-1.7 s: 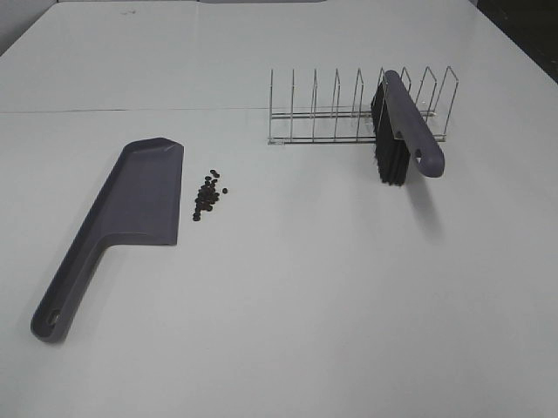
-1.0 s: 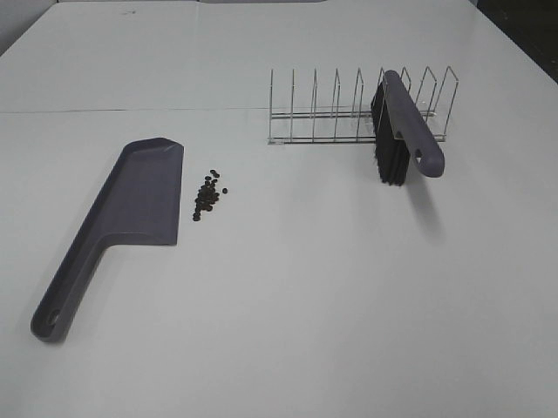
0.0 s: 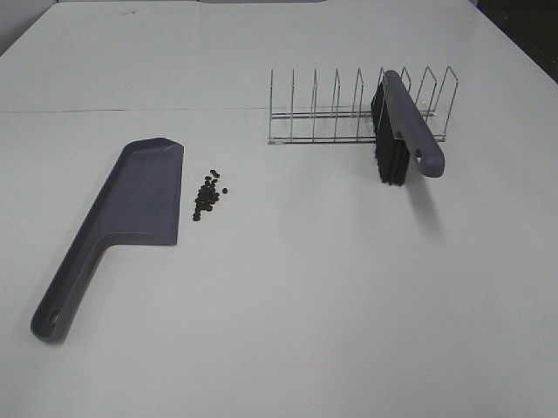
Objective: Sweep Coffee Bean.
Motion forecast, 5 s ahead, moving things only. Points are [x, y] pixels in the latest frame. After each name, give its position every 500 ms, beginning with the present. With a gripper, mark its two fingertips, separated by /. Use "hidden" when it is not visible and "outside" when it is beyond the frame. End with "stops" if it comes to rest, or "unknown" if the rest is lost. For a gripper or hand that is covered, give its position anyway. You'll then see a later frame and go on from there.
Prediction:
left gripper: outside outside outside outside outside outside outside outside outside [38, 277]/[101, 272] [60, 272]/[109, 273]

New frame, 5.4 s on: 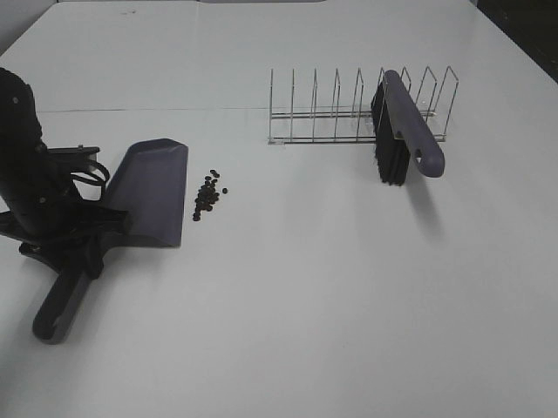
grey dustpan: [121, 224] [99, 206] [89, 193] [84, 200] stops
grey brush with black bristles: [404, 128] [404, 128] [404, 128] [404, 128] [404, 128] [404, 128] [404, 128] [407, 128] [412, 128] [416, 128] [411, 127]
left gripper: [63, 274]/[94, 278] [38, 256]/[71, 260] [19, 245]/[56, 249] [8, 250]/[46, 254] stops
right gripper: outside outside outside outside outside outside [383, 77]/[428, 76] [379, 88]/[422, 86] [374, 103]/[413, 100] [371, 112]/[407, 109] [383, 58]/[425, 52]

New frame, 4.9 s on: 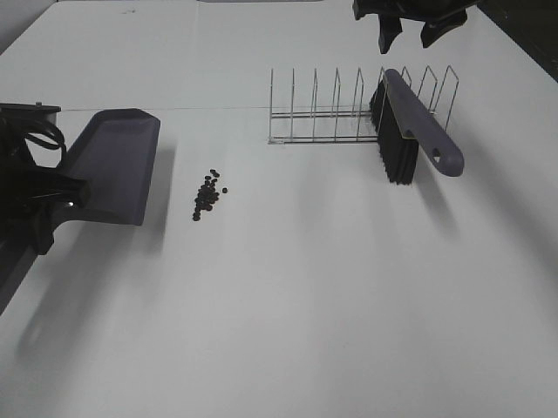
grey dustpan: [80, 201] [80, 202] [80, 203] [80, 204] [80, 204] [80, 204] [81, 202] [71, 220] [84, 239] [96, 244] [106, 247]
grey brush with black bristles: [411, 127] [414, 128] [405, 127] [401, 127] [399, 127] [407, 119] [439, 41] [390, 20] [347, 21] [332, 94] [321, 178]
left gripper: [4, 250]/[42, 254] [4, 250]/[42, 254] [3, 251]/[41, 255] [2, 252]/[40, 256] [2, 252]/[40, 256] [2, 252]/[40, 256] [1, 249]/[39, 254] [0, 273]/[33, 278] [15, 289]/[51, 294] [29, 294]/[64, 300] [43, 298]/[77, 305]
right gripper: [383, 53]/[425, 47] [388, 92]/[425, 87] [385, 111]/[419, 107] [388, 114]/[415, 112] [387, 125]/[415, 122] [394, 117]/[422, 113] [417, 35]/[451, 27] [360, 16]/[397, 5] [314, 19]/[353, 7] [298, 90]/[333, 76] [287, 172]/[316, 156]

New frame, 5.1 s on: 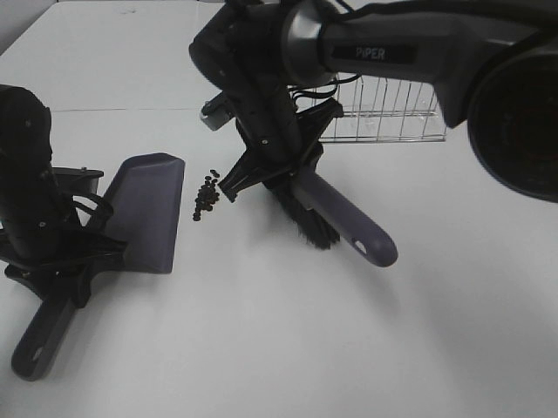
grey dustpan: [109, 248] [109, 248] [109, 248] [109, 248] [110, 247] [112, 245] [113, 243] [114, 242] stops
grey brush with black bristles: [318, 200] [270, 226] [208, 253] [222, 191] [246, 137] [335, 136] [425, 135] [446, 137] [441, 139] [437, 141] [429, 139]
pile of coffee beans: [208, 195] [208, 195] hidden hidden [109, 231] [109, 230] stops
left gripper: [46, 300]/[80, 307] [46, 300]/[80, 307] [46, 300]/[80, 307] [48, 299]/[82, 306] [49, 298]/[83, 305] [51, 297]/[85, 304] [53, 295]/[87, 302] [55, 293]/[89, 300] [56, 292]/[90, 298] stops
right gripper: [283, 193]/[312, 177] [241, 222]/[269, 203] [170, 240]/[204, 228] [186, 177]/[219, 165] [212, 123]/[244, 110] [305, 124]/[337, 112] [397, 124]/[431, 114] [420, 126]/[454, 117] [417, 129]/[451, 120] [414, 131]/[447, 123] [407, 132]/[439, 125]

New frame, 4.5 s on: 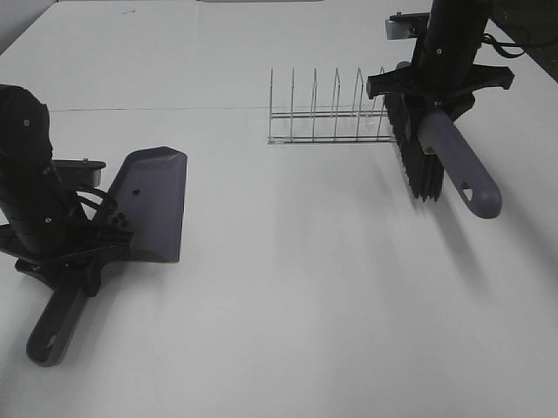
grey dustpan: [116, 239] [116, 239] [117, 239] [117, 239] [119, 222] [132, 208] [178, 213] [197, 220] stops
grey brush with black bristles: [437, 141] [428, 139] [420, 137] [410, 125] stops
pile of coffee beans: [112, 227] [112, 227] [112, 227] [112, 227] [113, 213] [125, 202] [170, 209] [189, 220] stops
left gripper: [58, 290]/[92, 296] [58, 290]/[92, 296] [58, 290]/[92, 296] [58, 290]/[92, 296] [61, 275]/[96, 280] [76, 264]/[110, 267] [125, 265]/[158, 269] [143, 268]/[181, 271] [68, 209]/[141, 213] outside outside
right gripper: [414, 132]/[447, 124] [407, 132]/[439, 125] [399, 133]/[430, 127] [394, 122]/[425, 117] [396, 76]/[444, 74] [409, 33]/[474, 34] [473, 37]/[532, 39] [555, 103]/[556, 104] outside outside outside

